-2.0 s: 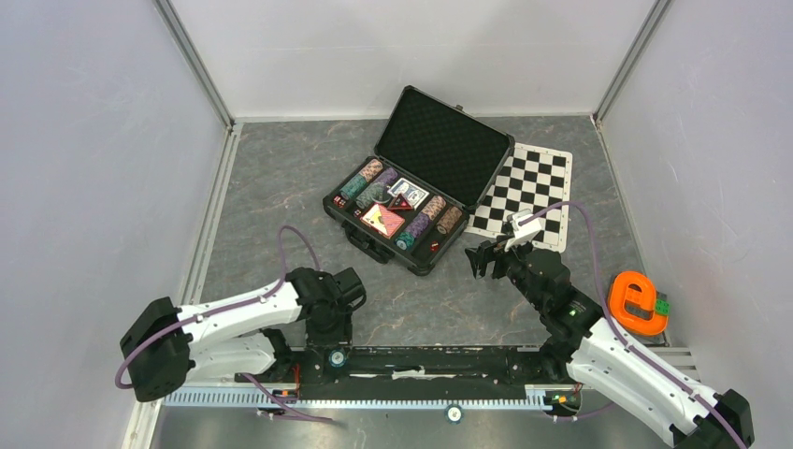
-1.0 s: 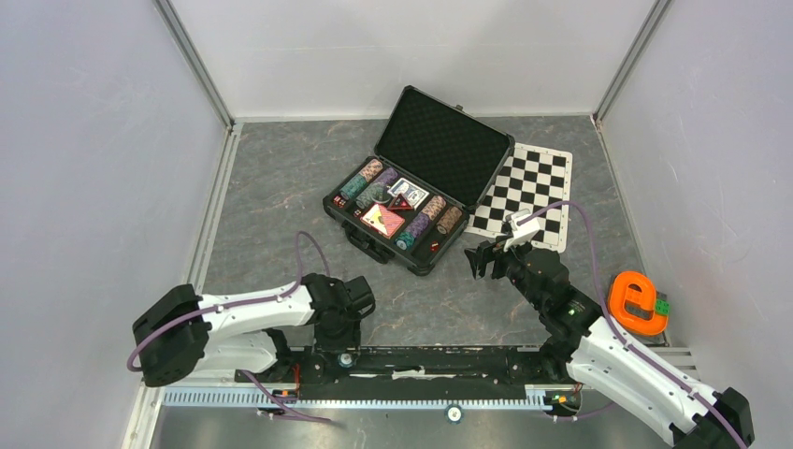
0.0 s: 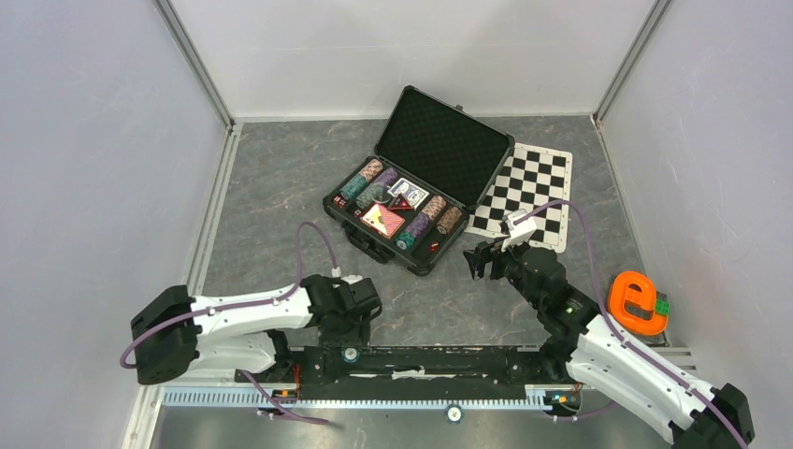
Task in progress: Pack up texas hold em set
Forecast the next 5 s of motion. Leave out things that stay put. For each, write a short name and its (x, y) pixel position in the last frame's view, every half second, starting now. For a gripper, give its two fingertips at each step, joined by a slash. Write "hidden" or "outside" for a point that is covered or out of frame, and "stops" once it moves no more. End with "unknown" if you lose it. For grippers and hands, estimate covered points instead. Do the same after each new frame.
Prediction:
teal and white poker chip: (351, 355) (350, 354) (359, 349) hidden hidden hidden (421, 283) (408, 248) (401, 244) stops
left gripper: (338, 355)/(361, 355) (341, 354)/(360, 354) (350, 349)/(368, 349) (391, 315)/(402, 307) (407, 308)/(418, 295) (412, 307)/(424, 294) (414, 302)/(425, 287) (372, 280)/(382, 259) (357, 282)/(365, 257) stops
right gripper: (465, 252)/(475, 278) (464, 252)/(474, 278) (461, 253)/(472, 278) (440, 267)/(460, 277) (428, 274)/(452, 276) (423, 282)/(440, 282) (419, 278)/(429, 280) (405, 244)/(416, 249) (398, 241)/(409, 246) stops

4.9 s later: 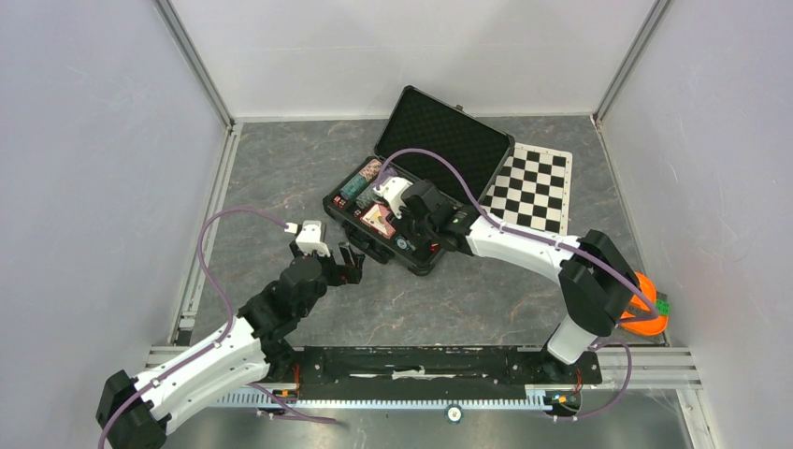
left gripper: (356, 282)/(363, 256) (356, 282)/(363, 256) (356, 282)/(364, 256) (358, 284)/(365, 257) (347, 278)/(345, 248) (343, 277)/(338, 246) (344, 277)/(339, 246) (344, 277)/(339, 246) (344, 277)/(339, 246) (348, 277)/(343, 245) (346, 267)/(344, 241)
right gripper: (398, 237)/(410, 244) (390, 246)/(404, 253) (363, 253)/(376, 263) (349, 255)/(362, 267) (350, 243)/(365, 255) (350, 230)/(364, 243) (350, 231)/(365, 244) (348, 235)/(363, 248) (349, 232)/(364, 245) (391, 208)/(406, 220) (487, 174)/(501, 186)

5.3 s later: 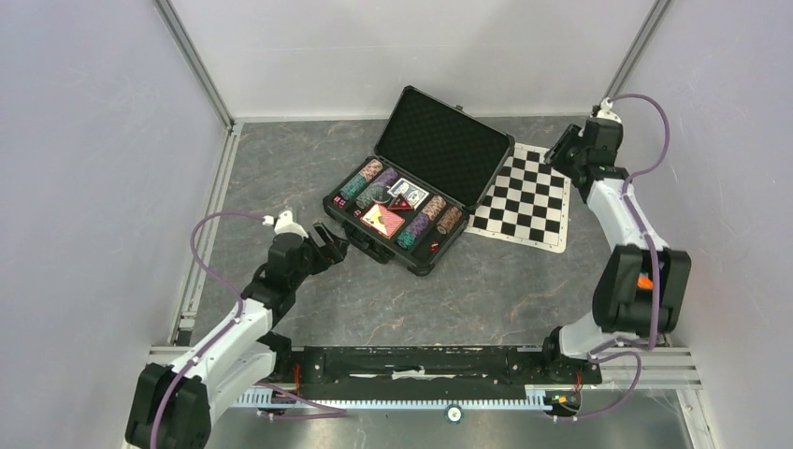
black poker case: (418, 182) (418, 182) (405, 187) (396, 209) stops
left gripper: (342, 258)/(342, 238) (342, 258)/(343, 239) (338, 258)/(343, 239) (336, 266)/(347, 250) (342, 264)/(353, 253) (347, 262)/(358, 251) (348, 256)/(356, 245) (344, 243)/(352, 232) (325, 240)/(335, 227) (324, 237)/(333, 227) (336, 236)/(343, 228)
right gripper: (545, 158)/(559, 170) (513, 158)/(524, 170) (480, 151)/(489, 166) (435, 201)/(449, 207) (391, 203)/(405, 210) (390, 212)/(404, 218) (389, 212)/(403, 219) (406, 226)/(419, 232) (425, 241)/(437, 252) (424, 238)/(436, 248) (411, 225)/(424, 232)

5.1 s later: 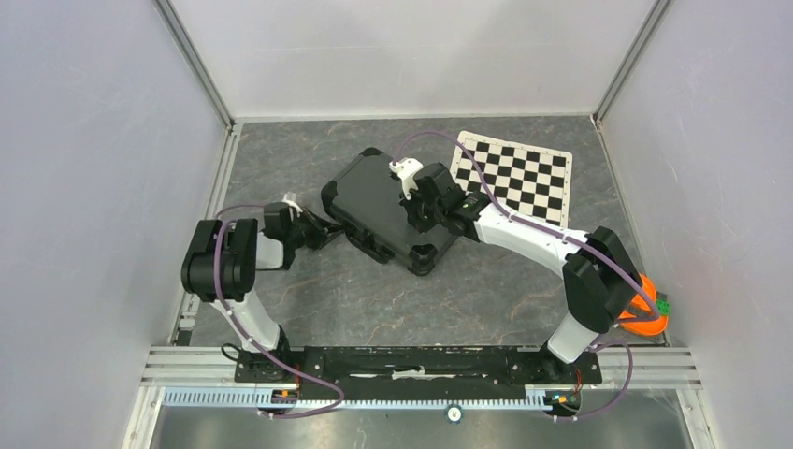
black poker case: (395, 210) (405, 211) (414, 213) stops
left gripper: (337, 236)/(344, 228) (349, 244)/(356, 235) (361, 240)/(369, 231) (363, 241)/(372, 234) (359, 256)/(367, 250) (351, 262)/(363, 252) (341, 263)/(359, 249) (337, 268)/(355, 253) (335, 272)/(350, 256) stops
right gripper: (410, 223)/(423, 231) (414, 220)/(426, 227) (415, 217)/(427, 224) (420, 224)/(432, 232) (430, 235)/(443, 244) (423, 253)/(439, 266) (415, 272)/(433, 289) (408, 286)/(427, 301) (380, 290)/(403, 302) (356, 280)/(384, 294) (361, 270)/(389, 287)

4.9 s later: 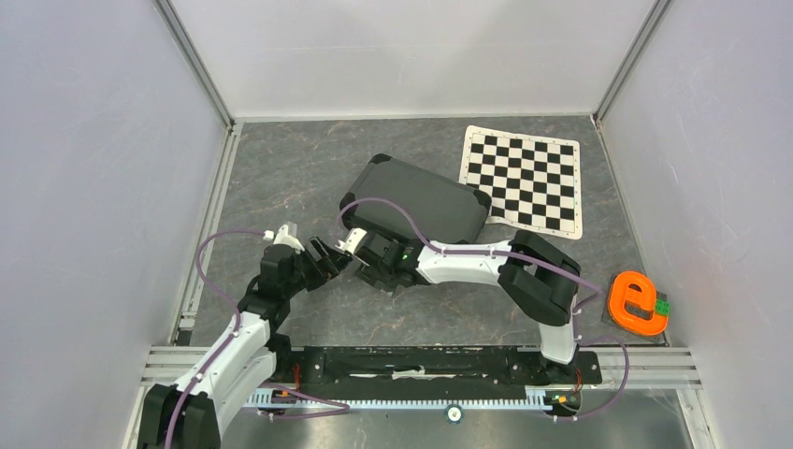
left gripper: (335, 273)/(351, 258) (335, 274)/(352, 259) (336, 276)/(354, 261) (338, 278)/(356, 264) (341, 276)/(358, 265) (348, 263)/(362, 252) (352, 256)/(364, 246) (357, 250)/(365, 241) (363, 254)/(372, 244) stops
right gripper: (358, 274)/(385, 290) (366, 261)/(397, 281) (373, 250)/(402, 270) (379, 239)/(405, 258) (368, 234)/(391, 251) (373, 269)/(407, 291) (403, 251)/(426, 269) (432, 233)/(446, 247) (418, 226)/(435, 246) (391, 257)/(412, 273) (377, 265)/(405, 278)

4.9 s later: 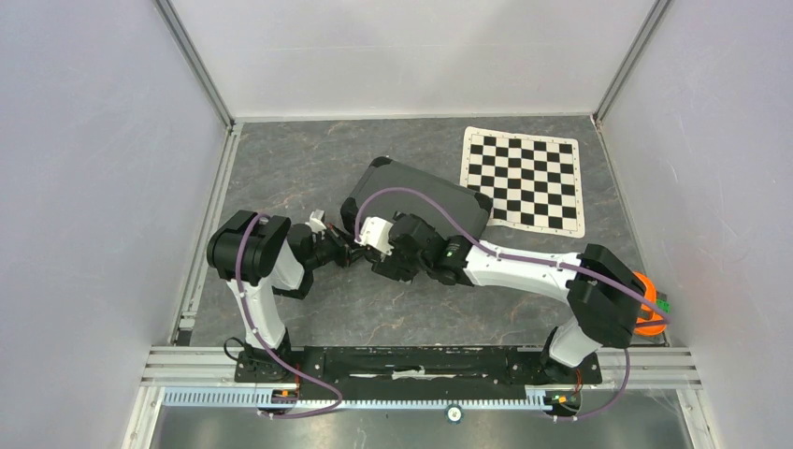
left gripper: (363, 256)/(373, 246) (367, 260)/(377, 248) (372, 251)/(382, 238) (356, 252)/(362, 238) (348, 253)/(355, 237) (359, 257)/(368, 246) (367, 260)/(377, 252) (353, 260)/(361, 249) (351, 260)/(363, 248) (364, 260)/(377, 249) (377, 256)/(389, 246)
right gripper: (374, 268)/(404, 280) (390, 252)/(410, 269) (384, 255)/(407, 271) (378, 254)/(405, 264) (395, 239)/(421, 240) (397, 231)/(428, 237) (402, 220)/(436, 236) (396, 215)/(429, 230) (391, 224)/(423, 231) (388, 233)/(410, 246) (387, 236)/(405, 251)

